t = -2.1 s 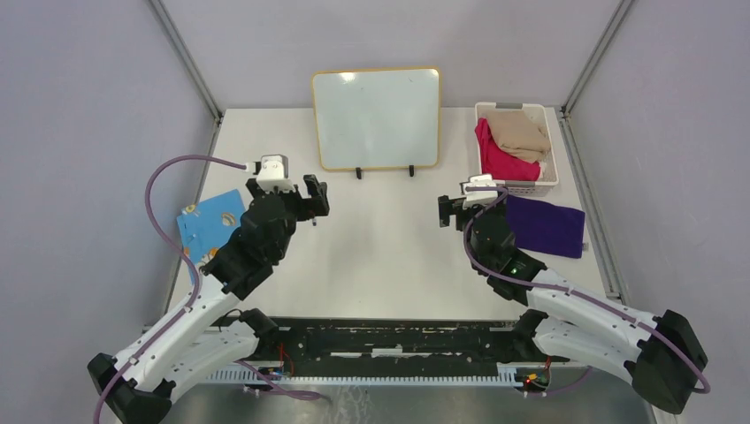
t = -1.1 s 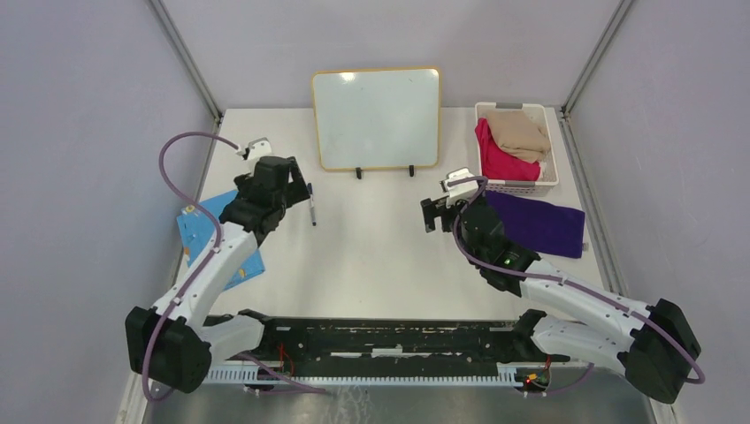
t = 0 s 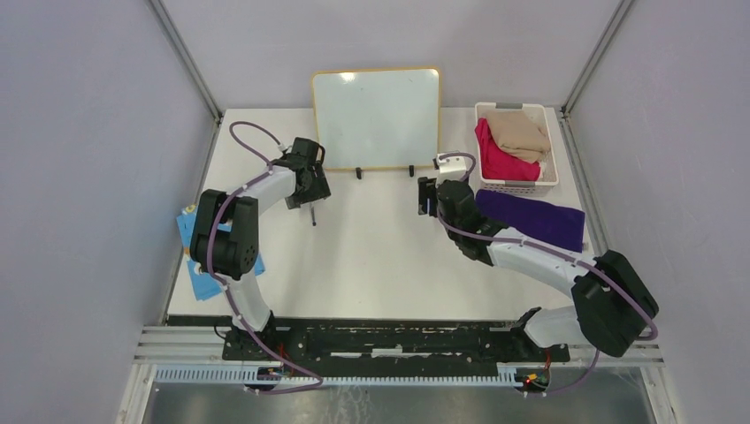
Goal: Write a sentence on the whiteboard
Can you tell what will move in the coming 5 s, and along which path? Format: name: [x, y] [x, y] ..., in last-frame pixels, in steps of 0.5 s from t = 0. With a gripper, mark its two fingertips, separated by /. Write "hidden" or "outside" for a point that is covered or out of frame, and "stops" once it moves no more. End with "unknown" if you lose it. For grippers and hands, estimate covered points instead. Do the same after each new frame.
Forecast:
yellow-framed whiteboard: [377, 119] [377, 119] [377, 119] [377, 119] [377, 118] [384, 126] [393, 143] [402, 166] [406, 177] [409, 184] [408, 185]
robot's left gripper: [300, 205]/[323, 197] [291, 205]/[316, 195] [283, 199]/[310, 189] stops
robot's right gripper: [422, 191]/[447, 188] [408, 171]/[429, 167] [403, 179]/[424, 175] [405, 174]/[421, 172] [407, 171]/[419, 170] [412, 171]/[416, 171] [428, 195]/[432, 195] [442, 228]/[446, 227] [443, 238]/[447, 237] [442, 240]/[446, 239] [439, 249]/[458, 245]

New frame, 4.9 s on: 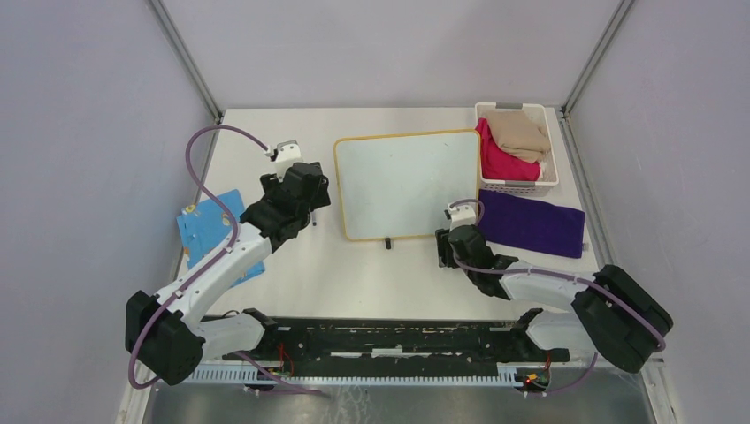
white marker pen: [312, 206] [312, 206] [312, 206] [311, 206] [310, 206] [308, 207] [310, 197] [318, 176] [324, 171] [328, 177] [337, 187]
blue marker cap: hidden hidden hidden hidden hidden hidden hidden [313, 142] [316, 145] [321, 151] [328, 160]
robot's left gripper: [286, 197]/[317, 189] [280, 199]/[312, 190] [295, 206]/[321, 196] [298, 207]/[318, 202] [302, 207]/[313, 204] [308, 204]/[308, 204] [295, 194]/[296, 193] [307, 158]/[308, 158] [327, 171]/[327, 171] [330, 177]/[330, 177] [328, 178]/[337, 185]
robot's right gripper: [438, 249]/[457, 245] [444, 237]/[466, 230] [438, 231]/[459, 223] [436, 228]/[457, 219] [436, 228]/[457, 219] [436, 227]/[457, 218] [435, 222]/[455, 213] [400, 228]/[415, 213] [350, 217]/[364, 197] [327, 207]/[336, 189] [328, 200]/[328, 200]

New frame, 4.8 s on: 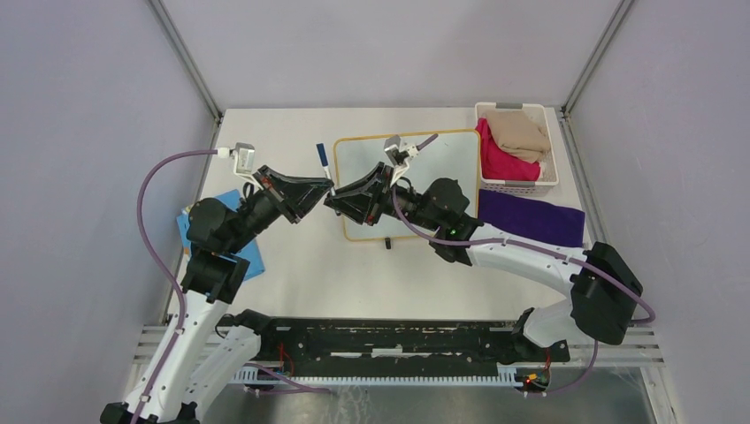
white marker pen: [329, 180] [349, 197] [358, 206] [361, 210] [358, 210] [358, 207] [357, 205] [360, 209] [365, 212] [387, 211] [414, 209]
blue marker cap: [322, 155] [336, 168] hidden [347, 178] [346, 179] [346, 182] [347, 183] [347, 183] [345, 184] [319, 178] hidden
robot's left gripper: [331, 180]/[331, 180] [330, 169]/[341, 181] [359, 175]/[363, 184] [365, 182]/[366, 185] [363, 185]/[364, 188] [358, 183]/[363, 197] [350, 183]/[355, 194] [355, 182]/[358, 188] [356, 187]/[356, 187] [339, 170]/[339, 170] [301, 199]/[301, 199]
robot's right gripper: [326, 200]/[328, 195] [344, 205]/[344, 205] [357, 216]/[357, 216] [359, 220]/[361, 215] [352, 223]/[360, 198] [343, 209]/[344, 207] [345, 207]/[346, 204] [346, 209]/[347, 207] [352, 214]/[352, 211] [368, 227]/[369, 225] [406, 207]/[408, 206]

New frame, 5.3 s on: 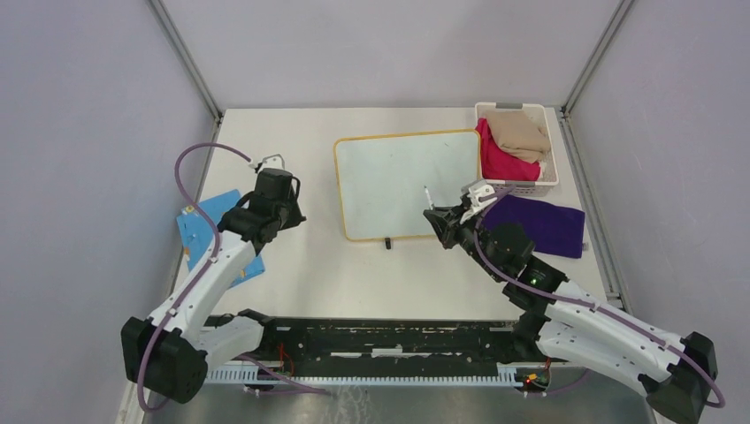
white marker pen: [434, 206] [439, 210] [438, 211] [438, 211] [438, 211] [432, 207] [421, 212] [412, 230] [405, 242] stops
robot's left gripper: [296, 213]/[296, 213] [301, 215]/[301, 215] [309, 223]/[309, 223] [310, 225]/[311, 225] [308, 225]/[315, 223] [295, 211]/[314, 204] [322, 167]/[343, 172] [375, 194]/[383, 217] [389, 207]/[391, 227] [391, 222]/[392, 232] [391, 229]/[391, 230]
robot's right gripper: [426, 209]/[428, 208] [430, 214]/[432, 212] [431, 213]/[433, 212] [432, 214]/[434, 213] [431, 214]/[433, 212] [428, 210]/[430, 209] [406, 205]/[407, 203] [393, 229]/[394, 226] [393, 243]/[394, 240] stops

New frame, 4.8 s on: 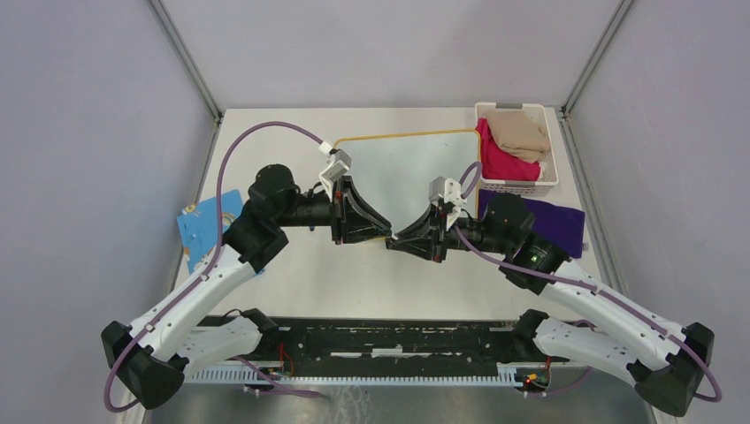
white marker pen: [405, 242] [404, 242] [383, 194] [375, 168] [376, 163] [379, 165] stops
robot's left gripper: [391, 225]/[391, 231] [390, 228]/[390, 229] [367, 186]/[367, 187] [347, 158]/[347, 159] stops
robot's right gripper: [390, 244]/[390, 241] [388, 246]/[389, 239] [400, 238]/[409, 201] [386, 217]/[389, 186] [387, 183]/[381, 157] [383, 174]/[379, 157] [378, 170]/[377, 163] [378, 167]/[378, 163] stops

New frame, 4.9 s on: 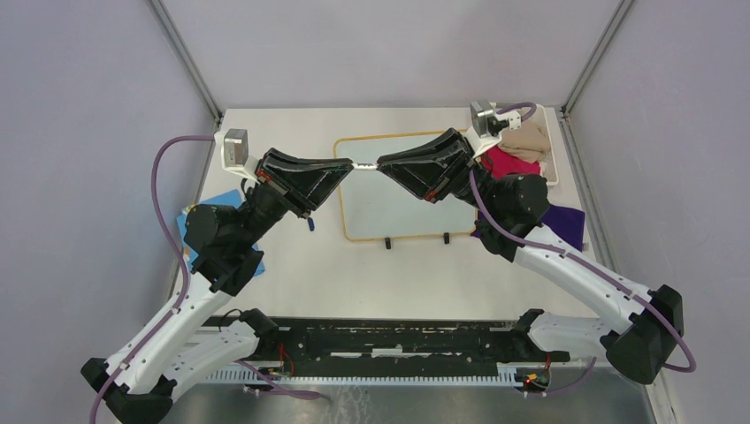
white marker pen: [380, 167] [382, 165] [418, 184] [418, 196] [418, 208] [419, 210] [421, 210] [417, 211] [413, 213] [410, 214] [407, 215]
robot's left gripper: [350, 159]/[350, 160] [347, 155]/[356, 168] [312, 173]/[340, 177] [315, 191]/[346, 197] [315, 185]/[339, 184] [282, 164]/[307, 147] [299, 181]/[324, 176] [332, 191]/[346, 193] [343, 199]/[351, 202] [351, 204]/[356, 206] [354, 207]/[356, 208]
robot's right gripper: [380, 164]/[379, 159] [393, 161]/[394, 159] [415, 179]/[418, 177] [416, 194]/[419, 192] [415, 207]/[418, 205] [417, 210]/[420, 207] [418, 210]/[421, 207] [414, 210]/[416, 207] [410, 212]/[412, 210] [404, 215]/[407, 212] [402, 215]/[405, 212]

